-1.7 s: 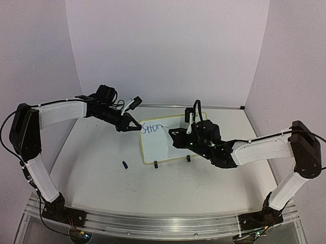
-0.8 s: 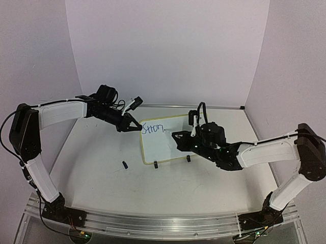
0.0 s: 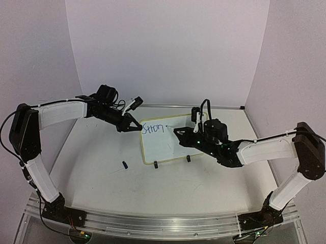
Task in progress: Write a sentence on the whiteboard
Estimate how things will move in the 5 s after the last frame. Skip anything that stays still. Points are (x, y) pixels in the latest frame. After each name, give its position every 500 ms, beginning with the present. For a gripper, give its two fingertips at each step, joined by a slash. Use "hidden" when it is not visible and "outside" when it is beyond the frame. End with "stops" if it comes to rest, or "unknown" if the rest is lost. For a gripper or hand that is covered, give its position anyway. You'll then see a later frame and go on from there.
white marker with blue tip: (175, 131) (174, 131) (174, 131) (174, 132) (174, 133) (175, 132) (176, 130) (175, 133) (175, 137) (174, 140) (176, 131)
right gripper: (175, 129)/(173, 132) (174, 129)/(173, 132) (174, 129)/(173, 132) (174, 130)/(173, 133) (174, 132)/(173, 134) (175, 131)/(174, 133) (176, 128)/(175, 131) (175, 131)/(174, 134) (175, 136)/(174, 138) (174, 138)/(173, 141) (175, 129)/(174, 132)

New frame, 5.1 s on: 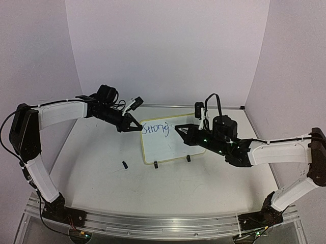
white marker with blue tip: (176, 128) (182, 127) (185, 129) (185, 129) (185, 128) (186, 126) (186, 125) (186, 129) (189, 129) (189, 123) (188, 124)
right gripper: (176, 126)/(175, 129) (182, 125)/(181, 128) (185, 127)/(184, 130) (185, 127)/(184, 130) (185, 126)/(184, 129) (186, 124)/(185, 127) (185, 123)/(185, 126) (186, 128)/(185, 130) (189, 128)/(188, 130) (189, 122)/(188, 124) (188, 122)/(187, 125)

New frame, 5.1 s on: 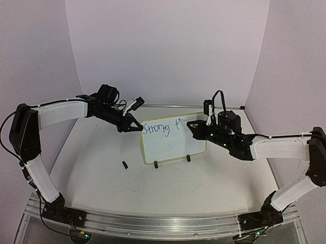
white marker with blue tip: (188, 124) (190, 131) (189, 129) (191, 127) (191, 129) (192, 131) (194, 131) (196, 131) (195, 128) stops
right gripper: (187, 122)/(186, 125) (189, 129)/(188, 132) (189, 127)/(187, 130) (191, 125)/(190, 128) (191, 128)/(190, 130) (192, 130)/(191, 132) (194, 129)/(193, 132) (195, 129)/(194, 132) (194, 127)/(193, 129) (194, 123)/(193, 126) (195, 124)/(194, 127)

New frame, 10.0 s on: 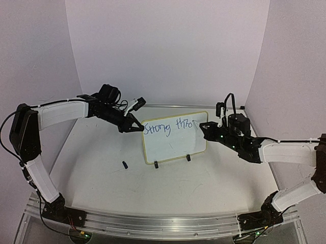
white marker with blue tip: (200, 125) (201, 129) (202, 130) (203, 126) (203, 126) (203, 128) (204, 129) (205, 129) (206, 127) stops
right gripper: (200, 124)/(199, 126) (200, 127)/(199, 130) (202, 129)/(201, 131) (203, 124)/(202, 127) (203, 124)/(202, 127) (203, 127)/(202, 129) (203, 128)/(202, 130) (204, 127)/(203, 130) (206, 126)/(205, 128) stops

